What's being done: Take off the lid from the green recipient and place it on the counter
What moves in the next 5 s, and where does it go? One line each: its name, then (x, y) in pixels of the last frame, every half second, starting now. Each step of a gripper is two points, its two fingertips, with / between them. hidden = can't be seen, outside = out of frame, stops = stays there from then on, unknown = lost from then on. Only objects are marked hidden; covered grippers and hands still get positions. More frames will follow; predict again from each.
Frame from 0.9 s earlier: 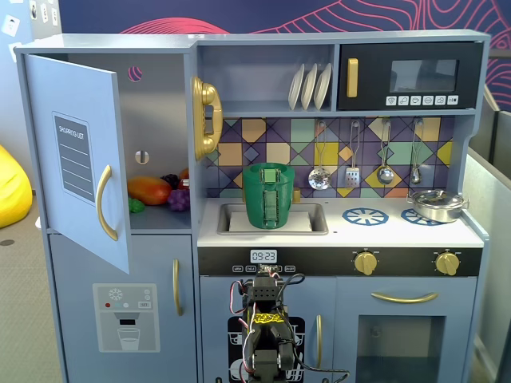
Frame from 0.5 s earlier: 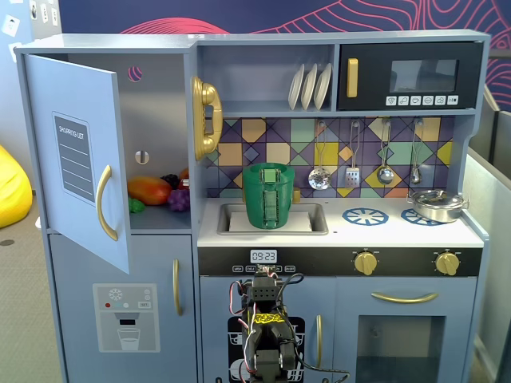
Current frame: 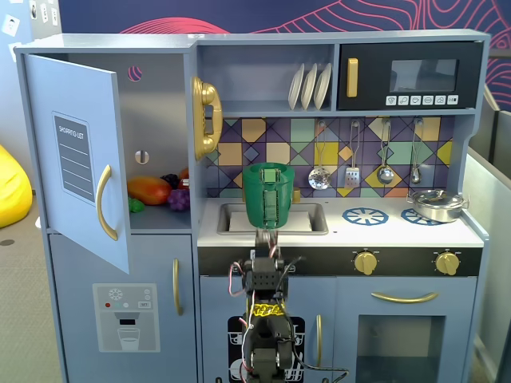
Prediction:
green lid: (268, 173) (268, 173) (268, 173) (268, 173) (268, 173) (268, 172) (276, 163) (348, 167) (370, 201) (371, 219) (369, 222)
black gripper: (261, 255)/(272, 255) (260, 200)/(279, 200) (261, 182)/(281, 182) (262, 174)/(282, 174) (263, 174)/(280, 174) (263, 173)/(277, 173) (270, 163)/(283, 163) (333, 167)/(344, 170) (356, 199)/(368, 203) (356, 217)/(371, 220) (346, 205)/(362, 210)

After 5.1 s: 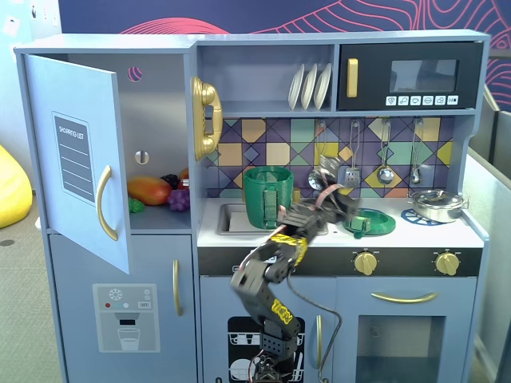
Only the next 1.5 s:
black gripper: (343, 201)/(359, 207) (284, 237)/(301, 239) (265, 277)/(278, 278) (263, 292)/(272, 292)

